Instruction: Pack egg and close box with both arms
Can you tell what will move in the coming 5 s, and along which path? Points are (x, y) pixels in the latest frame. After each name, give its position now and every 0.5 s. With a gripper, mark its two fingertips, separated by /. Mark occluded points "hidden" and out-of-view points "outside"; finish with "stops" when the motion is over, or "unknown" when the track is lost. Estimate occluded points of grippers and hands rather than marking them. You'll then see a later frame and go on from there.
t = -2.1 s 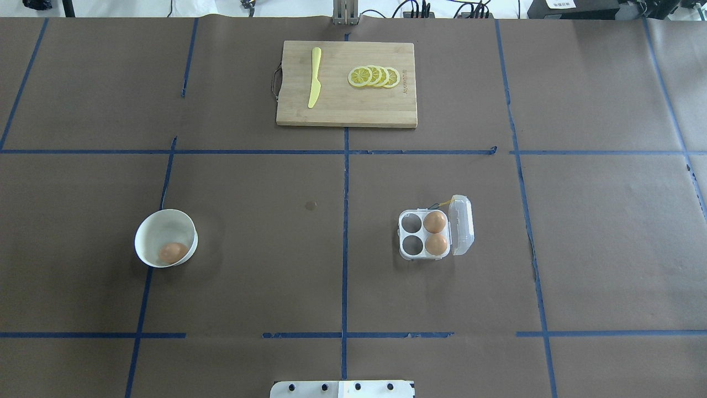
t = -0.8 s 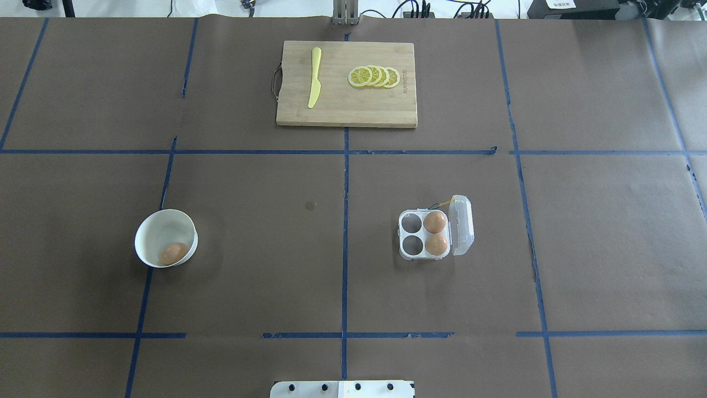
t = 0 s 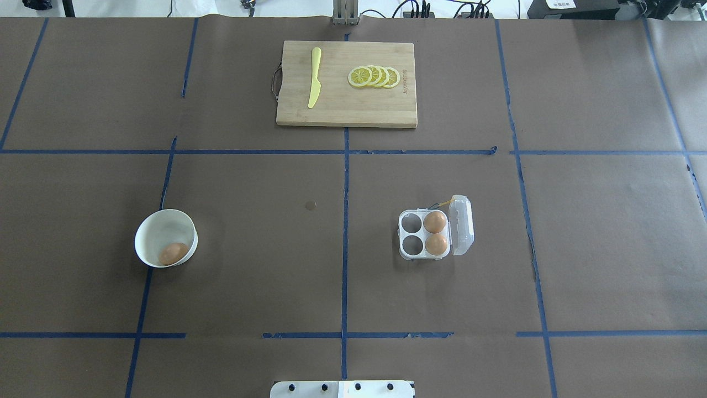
robot's left gripper: outside (29, 96)/(55, 122) (108, 140)/(133, 168) (157, 187)/(174, 213) (154, 207)/(169, 231) (156, 215)/(170, 240) (161, 222)/(174, 247) (164, 226)/(177, 251) (165, 229)/(178, 254) (167, 232)/(179, 257) (173, 234)/(184, 257)

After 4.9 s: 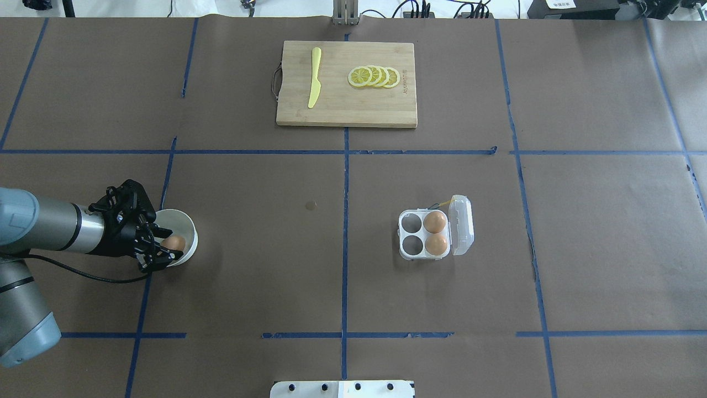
brown egg: (173, 244) (175, 239) (201, 203) (283, 195) (378, 195) (413, 215) (421, 230) (418, 236) (412, 240) stops
robot's left gripper: (173, 234)/(184, 257) (178, 234)/(186, 251) (198, 198)/(206, 217) (274, 162)/(282, 183) (384, 180)/(394, 202) (421, 206)/(432, 227) (424, 220)/(435, 240) (423, 221)/(436, 244) (422, 216)/(436, 242) (402, 183)/(424, 222) (312, 127)/(334, 163)

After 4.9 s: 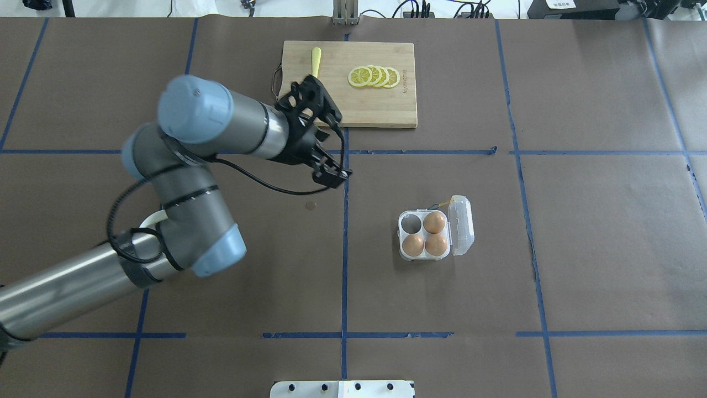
robot's left gripper: (332, 137)/(353, 173) (153, 45)/(174, 86) outside outside outside outside outside outside stops
robot's right gripper: outside outside outside outside outside outside (650, 180)/(665, 182) (542, 199)/(545, 200) (452, 208)/(456, 209) (455, 201)/(462, 204) (509, 164)/(544, 173)

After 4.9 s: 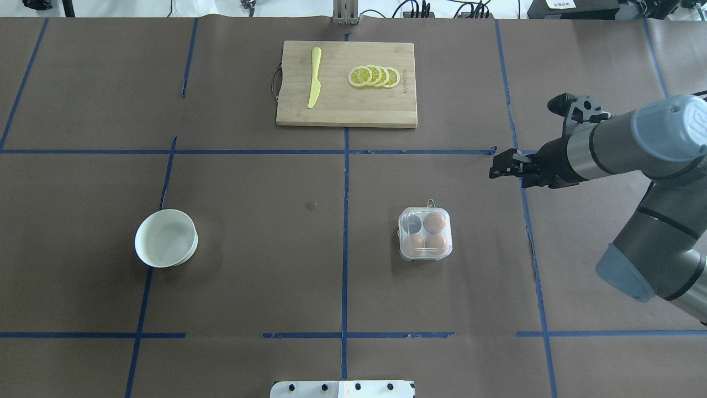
robot's right gripper: (499, 170)/(528, 178) (610, 144)/(657, 141) outside outside outside outside outside outside outside outside outside

